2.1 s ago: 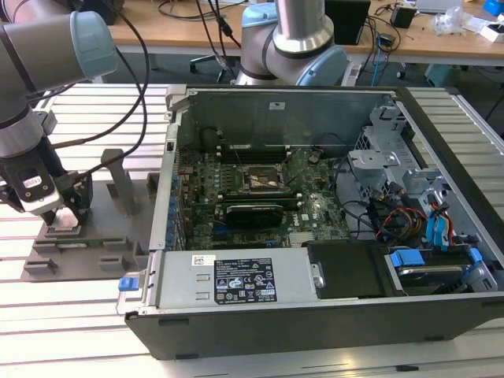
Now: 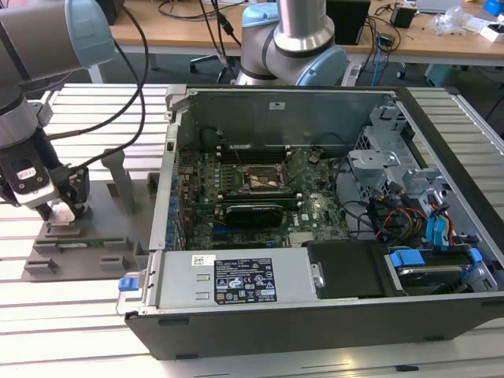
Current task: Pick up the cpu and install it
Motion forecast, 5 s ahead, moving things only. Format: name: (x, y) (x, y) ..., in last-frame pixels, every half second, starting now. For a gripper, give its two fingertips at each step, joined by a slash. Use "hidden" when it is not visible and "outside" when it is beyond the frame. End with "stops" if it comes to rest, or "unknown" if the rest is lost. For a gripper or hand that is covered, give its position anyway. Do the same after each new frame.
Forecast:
CPU with white grip block: (61, 215) (59, 212) (57, 210) (55, 208) (54, 205) (52, 203) (51, 202) (50, 200) (48, 198) (46, 196) (45, 195)
gripper: (82, 217)/(55, 219) (81, 215)/(54, 217) (80, 213)/(52, 214) (78, 209)/(50, 211) (76, 207)/(48, 209) (75, 205)/(46, 206) (74, 202)/(45, 204) (73, 201)/(44, 203) (72, 199)/(43, 201) (71, 197)/(42, 199) (70, 196)/(40, 198)

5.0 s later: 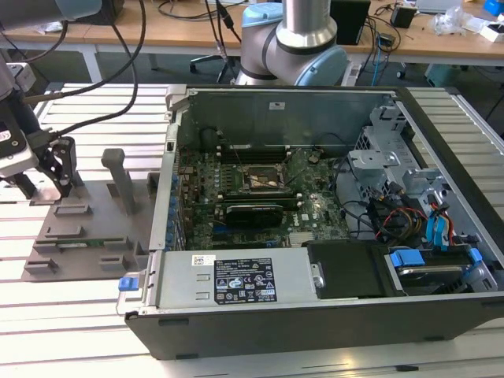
CPU with white grip block: (45, 195) (44, 193) (43, 191) (42, 190) (41, 189) (40, 188) (40, 187) stops
gripper: (70, 196)/(40, 198) (69, 194)/(39, 196) (68, 193)/(38, 195) (67, 191)/(37, 193) (66, 190)/(36, 192) (66, 189)/(36, 191) stops

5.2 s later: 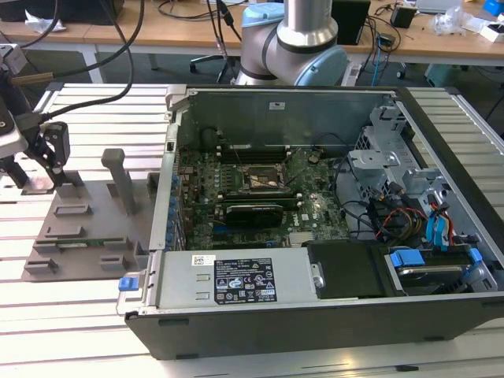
CPU with white grip block: (38, 183) (37, 182) (36, 181) (35, 180) (34, 179) (33, 178) (33, 177) (32, 176) (31, 175) stops
gripper: (63, 185)/(33, 187) (63, 184)/(32, 186) (62, 183)/(31, 185) (62, 182)/(31, 184) (61, 181)/(30, 183) (61, 180)/(29, 182) (60, 179)/(29, 181) (59, 178)/(28, 180) (58, 176)/(27, 178) stops

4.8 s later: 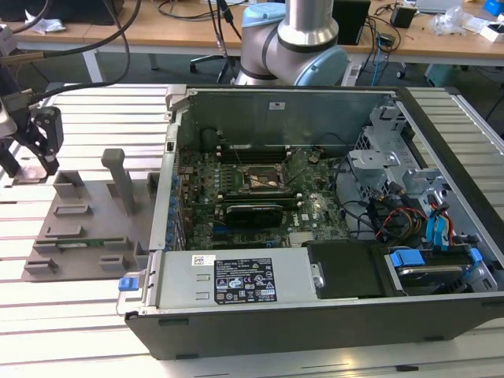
CPU with white grip block: (30, 173) (28, 170) (26, 168) (25, 165) (23, 162) (19, 155) (14, 146) (7, 136) (2, 128) (0, 123) (5, 123)
gripper: (58, 175)/(26, 177) (57, 174)/(25, 176) (56, 173)/(24, 175) (55, 171)/(23, 173) (53, 167)/(20, 169) (49, 161)/(15, 162) (44, 151)/(9, 153) (38, 143)/(3, 144) (33, 133)/outside (31, 130)/outside (36, 129)/outside

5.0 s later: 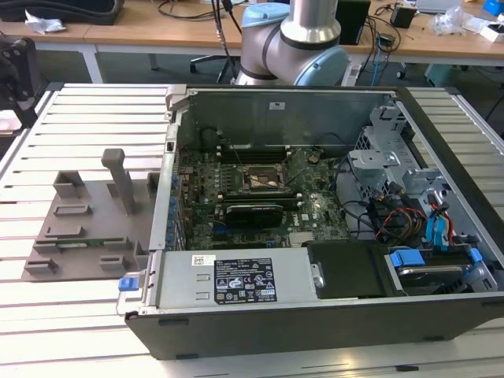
CPU with white grip block: (5, 123) (15, 123) (23, 123) (31, 123) (40, 123) (54, 124) (67, 124) (79, 124) (89, 124) (100, 124) (109, 124)
gripper: (36, 129)/outside (46, 129)/(9, 131) (55, 129)/(18, 131) (63, 129)/(26, 131) (70, 129)/(34, 131) (82, 129)/(46, 131) (97, 129)/(62, 130) (107, 129)/(72, 130) (116, 129)/(81, 130) (125, 129)/(90, 130) (134, 129)/(99, 130)

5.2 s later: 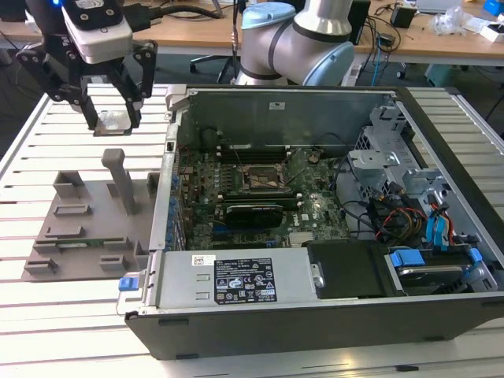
CPU with white grip block: (113, 124) (120, 124) (128, 124) (135, 124) (146, 125) (157, 126) (168, 126) (180, 127) (193, 128) (207, 130) (222, 132)
gripper: (139, 129)/(104, 130) (147, 129)/(112, 130) (154, 129)/(119, 130) (160, 128)/(125, 130) (168, 129)/(134, 130) (175, 130)/(141, 132) (185, 132)/(152, 134) (199, 132)/(167, 134) (212, 133)/(180, 134) (225, 133)/(194, 135) (238, 135)/(207, 137)

